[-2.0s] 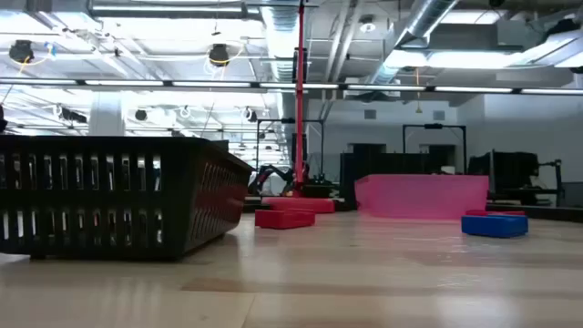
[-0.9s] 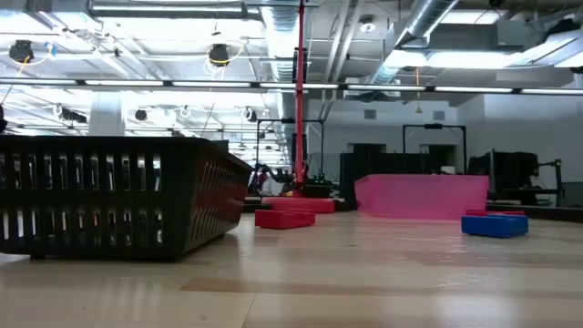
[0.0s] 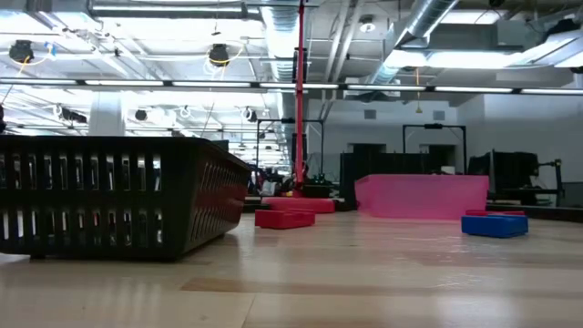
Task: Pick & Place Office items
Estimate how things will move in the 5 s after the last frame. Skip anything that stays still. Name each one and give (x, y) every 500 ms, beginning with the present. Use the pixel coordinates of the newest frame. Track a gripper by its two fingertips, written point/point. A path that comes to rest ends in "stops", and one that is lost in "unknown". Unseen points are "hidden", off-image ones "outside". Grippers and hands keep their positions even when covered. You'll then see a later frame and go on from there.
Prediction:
robot's left gripper: outside outside outside outside outside outside outside outside outside (214, 10)/(222, 15) (216, 94)/(222, 98)
robot's right gripper: outside outside outside outside outside outside outside outside outside outside outside/(509, 15)

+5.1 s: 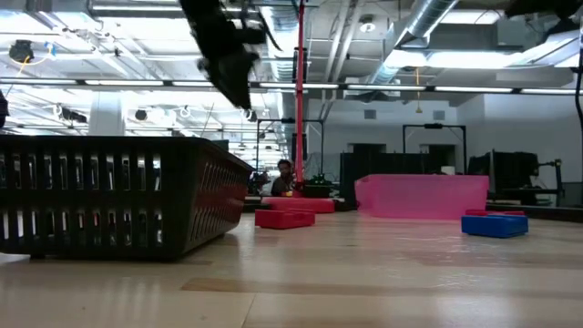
black eraser: (251, 204) (251, 204) (251, 204) (251, 204) (251, 204) (251, 204) (251, 191) (240, 151) (212, 132) (169, 164) (155, 180)
robot's left gripper: (240, 110)/(248, 114) (246, 165)/(254, 169) (249, 187)/(261, 191) (247, 193)/(259, 194) (238, 209)/(248, 212) (241, 213)/(249, 215) (246, 211)/(250, 212) (260, 147)/(261, 141) (200, 139)/(195, 124) (177, 163)/(165, 147) (181, 185)/(169, 176)
robot's right gripper: outside/(508, 8) outside outside outside outside outside outside outside outside outside outside

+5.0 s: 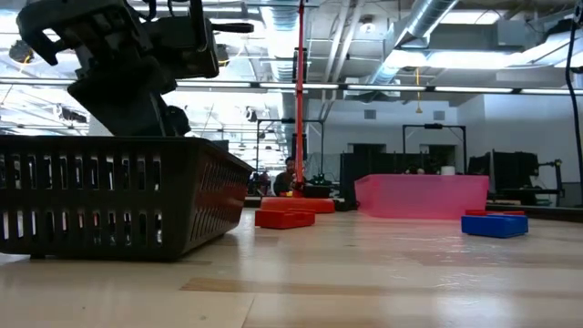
black eraser: (155, 180) (151, 208) hidden hidden hidden hidden hidden hidden hidden hidden hidden
red eraser: (284, 219) (284, 219) (284, 219) (284, 219) (284, 219) (284, 219) (284, 219) (284, 219) (284, 219) (255, 201) (206, 171)
robot's left gripper: (181, 185)/(169, 176) (186, 182)/(174, 173) (209, 98)/(206, 87) (239, 139)/(246, 134) (299, 140)/(320, 136) (284, 169)/(315, 160) (279, 198)/(314, 190) (283, 217)/(321, 214) (283, 234)/(308, 235) (287, 222)/(304, 222) (295, 116)/(306, 111)

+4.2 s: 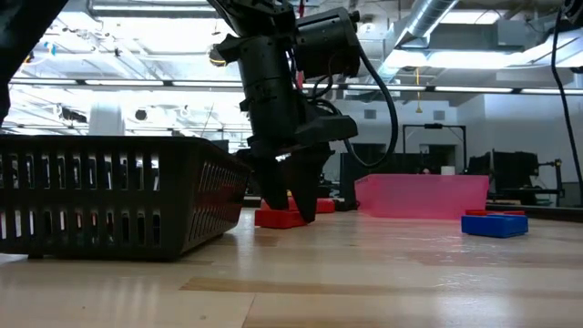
red eraser: (284, 219) (235, 189) (186, 159) (138, 129) (149, 172) (172, 174) (185, 182) (195, 194) stops
robot's left gripper: (284, 231)/(304, 231) (298, 182)/(313, 181) (258, 117)/(266, 108) (198, 133)/(188, 125) (206, 175)/(189, 171) (227, 173)/(212, 169) (229, 175)/(213, 172) (232, 117)/(222, 120) (204, 16)/outside outside outside
robot's right gripper: outside outside outside outside outside outside outside outside outside/(530, 27) outside outside

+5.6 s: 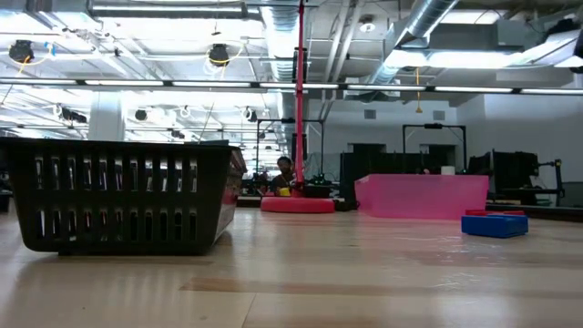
robot's right gripper: outside outside outside outside outside (533, 18)/(489, 34) outside/(437, 2) outside outside outside outside

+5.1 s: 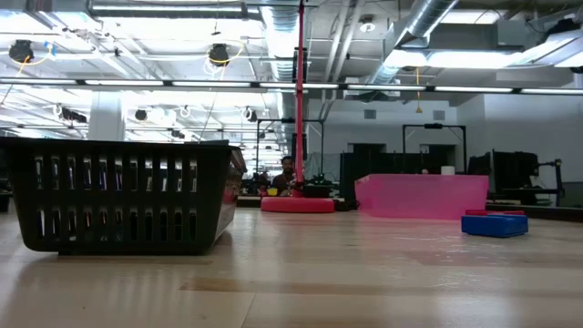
black eraser: hidden hidden (210, 66) (161, 80) (144, 112) (132, 139) (121, 167) (119, 178) stops
robot's left gripper: outside outside (224, 51)/(225, 45) (153, 67)/(132, 44) (153, 112)/(129, 94) (166, 122)/(144, 106) (168, 121)/(145, 103) (192, 74)/(172, 49) outside outside outside
robot's right gripper: outside outside outside outside outside outside outside outside outside (563, 163)/(527, 148) (516, 152)/(473, 151)

